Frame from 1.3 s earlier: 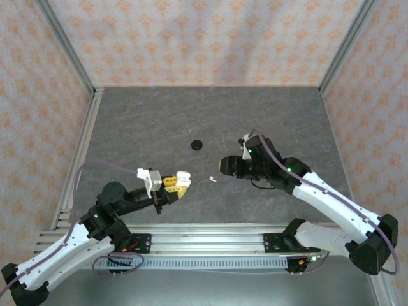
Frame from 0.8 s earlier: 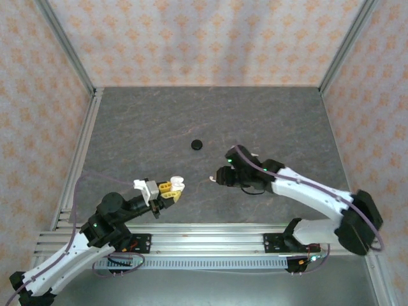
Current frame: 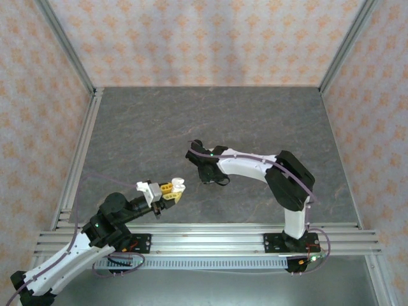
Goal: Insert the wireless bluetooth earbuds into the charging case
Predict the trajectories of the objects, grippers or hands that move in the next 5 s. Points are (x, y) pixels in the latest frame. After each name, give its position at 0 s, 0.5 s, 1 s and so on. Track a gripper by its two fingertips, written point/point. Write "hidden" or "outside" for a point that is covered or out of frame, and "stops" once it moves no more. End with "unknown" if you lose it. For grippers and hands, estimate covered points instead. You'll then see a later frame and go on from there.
white charging case: (178, 185) (180, 183) (182, 182) (184, 180) (195, 171) (193, 165) (191, 162) stops
white earbud: (212, 179) hidden hidden hidden hidden (203, 157) (195, 158) (191, 159) (190, 160) (192, 160) (194, 161)
robot's left gripper: (179, 188)/(180, 191) (178, 188)/(179, 191) (178, 188)/(179, 192) (185, 183)/(186, 187) (198, 172)/(200, 176) (193, 167)/(195, 171) (191, 164)/(194, 167) stops
robot's right gripper: (209, 178)/(216, 176) (208, 178)/(214, 177) (209, 178)/(212, 178) (213, 160)/(216, 160) (216, 150)/(218, 151) (202, 152)/(203, 153) (195, 154)/(196, 155) (191, 154)/(191, 155) (191, 154)/(192, 155) (194, 155)/(195, 157) (196, 155)/(199, 157)

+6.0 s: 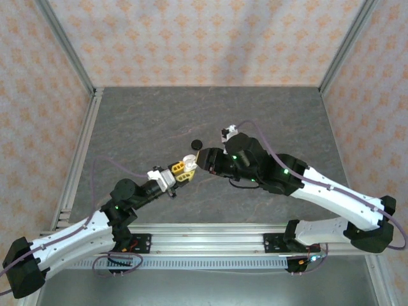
white charging case: (190, 163) (191, 163) (192, 164) (194, 168) (197, 170) (201, 173) (200, 172) (202, 171) (199, 169) stops
white earbud: (194, 163) (194, 165) (194, 167) (196, 170) hidden hidden hidden (205, 173) (201, 173) stops
robot's left gripper: (191, 165)/(193, 169) (192, 165)/(194, 169) (193, 165)/(195, 169) (196, 169)/(197, 173) (199, 174)/(200, 178) (203, 176)/(204, 180) (203, 173)/(204, 177) (203, 174)/(205, 178) (201, 170)/(202, 175) stops
robot's right gripper: (198, 157)/(204, 160) (194, 162)/(201, 163) (195, 163)/(198, 163) (197, 166)/(200, 165) (199, 172)/(201, 170) (201, 177)/(205, 172) (196, 176)/(207, 167) (203, 160)/(215, 158) (203, 165)/(211, 166) (199, 167)/(205, 167) (200, 167)/(202, 167)

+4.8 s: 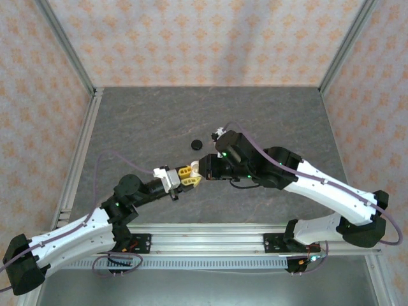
robot's right gripper: (199, 167)/(202, 167) (200, 167)/(202, 167) (203, 166)/(204, 166) (203, 163)/(205, 164) (205, 164)/(207, 164) (202, 166)/(204, 166) (198, 167)/(207, 168) (199, 166)/(212, 167) (198, 166)/(209, 167) (204, 162)/(215, 163) (205, 165)/(210, 166)

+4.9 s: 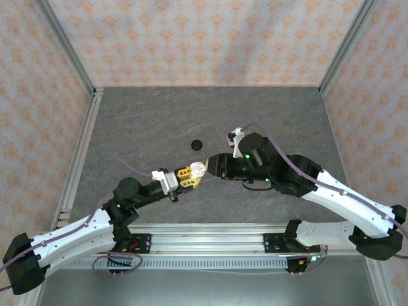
white charging case: (197, 170) (196, 170) (196, 170) (201, 170) (203, 168) (205, 166) (207, 164) (208, 164) (209, 165) (210, 168) (212, 170)
white earbud: (201, 171) (200, 171) (200, 171) (204, 171) (206, 169) (208, 167) (210, 166) (211, 166) (212, 167) (213, 170) (214, 173)
robot's left gripper: (198, 173)/(199, 177) (198, 173)/(199, 177) (197, 173)/(199, 177) (201, 172)/(202, 176) (203, 169)/(204, 174) (208, 167)/(210, 171) (208, 166)/(210, 170) (208, 166)/(210, 170) (210, 170)/(211, 174) (211, 172)/(212, 176) (213, 172)/(214, 177)
robot's right gripper: (207, 164)/(213, 165) (202, 167)/(205, 167) (205, 164)/(213, 165) (220, 153)/(228, 155) (222, 151)/(228, 153) (213, 163)/(220, 164) (211, 163)/(216, 164) (215, 162)/(216, 162) (219, 160)/(220, 160) (218, 163)/(218, 163) (216, 166)/(216, 166)

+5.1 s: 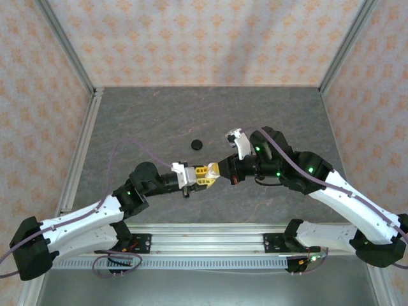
white charging case: (212, 171) (213, 172) (213, 172) (212, 170) (211, 169) (210, 168) (209, 168) (205, 166) (203, 166) (206, 165) (211, 164)
white earbud: (214, 173) (215, 174) (215, 174) (214, 173) hidden hidden hidden (208, 168) (207, 169) (210, 168) (214, 167)
robot's left gripper: (213, 173)/(214, 177) (214, 173)/(215, 177) (214, 174)/(215, 178) (214, 173)/(215, 177) (214, 172)/(215, 176) (214, 171)/(215, 175) (213, 169)/(214, 173) (206, 170)/(208, 174) (202, 169)/(204, 173) (211, 172)/(213, 176) (217, 169)/(218, 172)
robot's right gripper: (216, 166)/(216, 166) (219, 168)/(219, 168) (217, 170)/(217, 169) (213, 169)/(215, 167) (207, 169)/(212, 166) (206, 166)/(215, 163) (205, 162)/(214, 160) (208, 161)/(218, 161) (238, 146)/(250, 147) (248, 151)/(259, 151) (245, 152)/(255, 151)

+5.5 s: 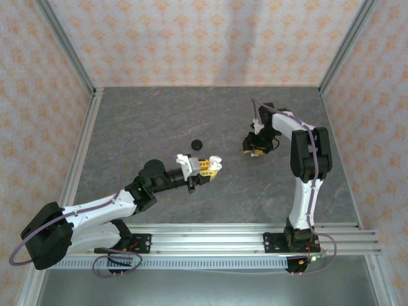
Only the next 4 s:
white charging case: (215, 163) (214, 163) (212, 163) (212, 164) (211, 164) (208, 164) (205, 161) (202, 155) (199, 152)
white earbud: (218, 166) (217, 165) (215, 165) (215, 166) (214, 167) (212, 166) (209, 163) (206, 157) (203, 154)
white earbud: (254, 155) (253, 155) (253, 156) (253, 156) (252, 156) (253, 148) hidden (211, 148) (203, 148)
robot's left gripper: (215, 166)/(216, 170) (213, 165)/(214, 169) (212, 165)/(213, 169) (212, 167)/(213, 170) (211, 168)/(212, 171) (209, 167)/(210, 171) (205, 164)/(206, 168) (203, 157)/(205, 161) (200, 154)/(202, 157)
robot's right gripper: (245, 152)/(255, 154) (246, 158)/(256, 161) (251, 152)/(258, 154) (250, 152)/(258, 153) (252, 155)/(255, 155) (254, 147)/(256, 147) (253, 131)/(254, 131) (217, 141)/(218, 141) (206, 144)/(207, 144)

